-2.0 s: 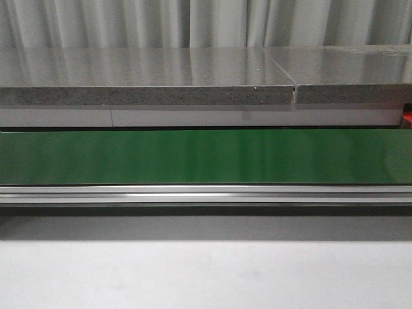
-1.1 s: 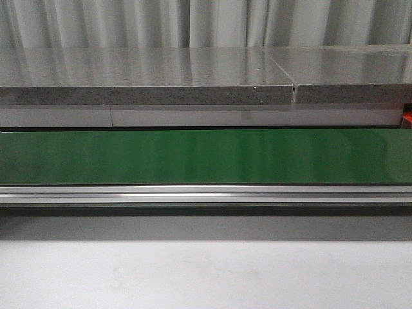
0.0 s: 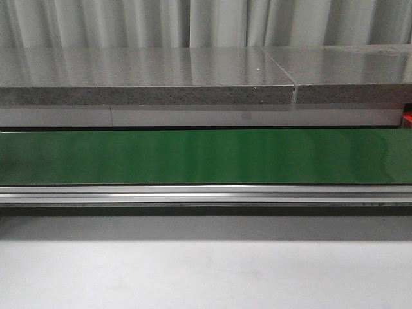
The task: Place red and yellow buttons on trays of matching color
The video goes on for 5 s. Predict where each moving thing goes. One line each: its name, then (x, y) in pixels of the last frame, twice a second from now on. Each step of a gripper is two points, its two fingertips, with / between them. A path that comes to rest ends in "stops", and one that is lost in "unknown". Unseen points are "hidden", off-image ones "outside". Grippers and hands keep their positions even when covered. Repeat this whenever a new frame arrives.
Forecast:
red push button: hidden hidden hidden hidden hidden (28, 132) (51, 132) (74, 132) (100, 132) (124, 131) (148, 131)

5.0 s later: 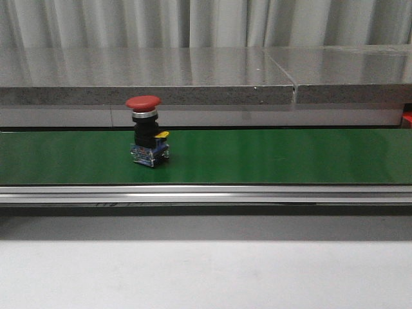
red push button: (148, 131) (172, 131) (196, 131) (221, 131) (247, 131) (271, 131) (297, 130) (322, 130) (347, 130) (372, 130) (396, 130)
yellow push button: hidden hidden hidden hidden hidden hidden hidden (30, 129) (48, 129) (71, 129) (93, 129)

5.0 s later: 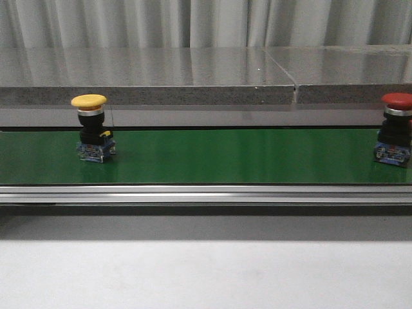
red push button: (396, 130) (411, 130) hidden hidden hidden hidden hidden hidden hidden hidden hidden
yellow push button: (93, 129) (117, 128) (141, 128) (166, 128) (190, 128) (213, 127) (236, 127) (260, 127) (279, 127) (306, 127) (334, 127)
black robot gripper: outside (404, 105)/(411, 103) outside outside outside outside outside outside outside outside (373, 109)/(411, 102)

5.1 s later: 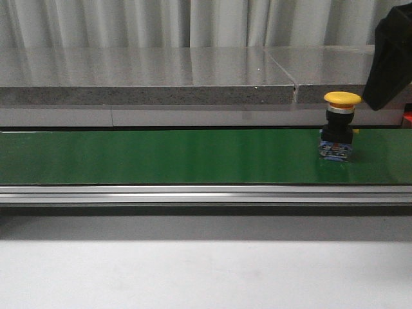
yellow push button: (339, 127) (363, 127) (394, 115) hidden hidden hidden hidden hidden hidden hidden hidden
black robot gripper: (373, 109)/(411, 102) (350, 123)/(400, 114) (380, 112)/(403, 107) outside outside outside outside outside outside outside outside

